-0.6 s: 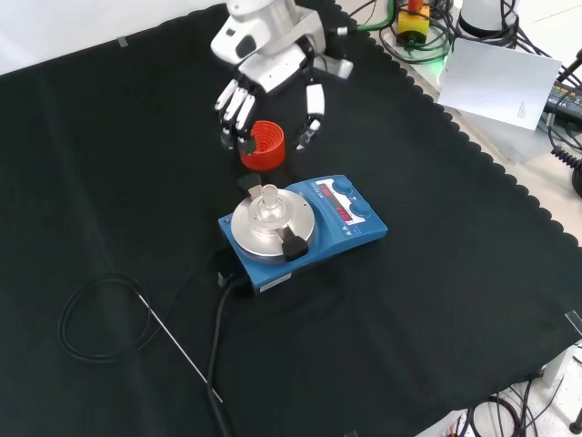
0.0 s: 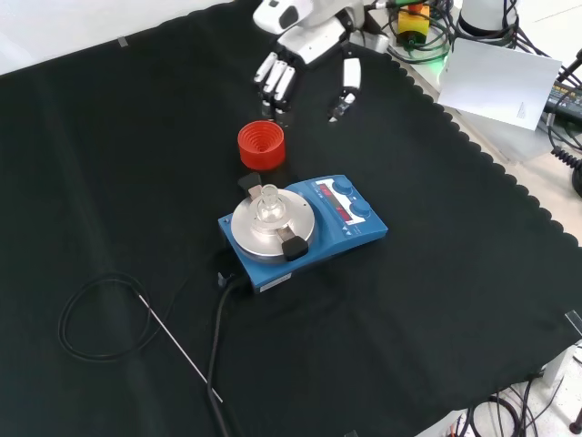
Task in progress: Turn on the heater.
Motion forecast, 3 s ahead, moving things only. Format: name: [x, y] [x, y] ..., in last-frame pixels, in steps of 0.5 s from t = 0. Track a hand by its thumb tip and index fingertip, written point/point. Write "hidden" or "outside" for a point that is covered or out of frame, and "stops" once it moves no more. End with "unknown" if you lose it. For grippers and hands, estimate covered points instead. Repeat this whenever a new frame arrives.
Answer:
white five-fingered robot hand: [332, 120]/[284, 124] [364, 125]/[321, 132] [383, 136]/[343, 148] [394, 150]/[354, 170] [399, 160]/[358, 185] [398, 166]/[358, 193] [398, 172]/[358, 202]

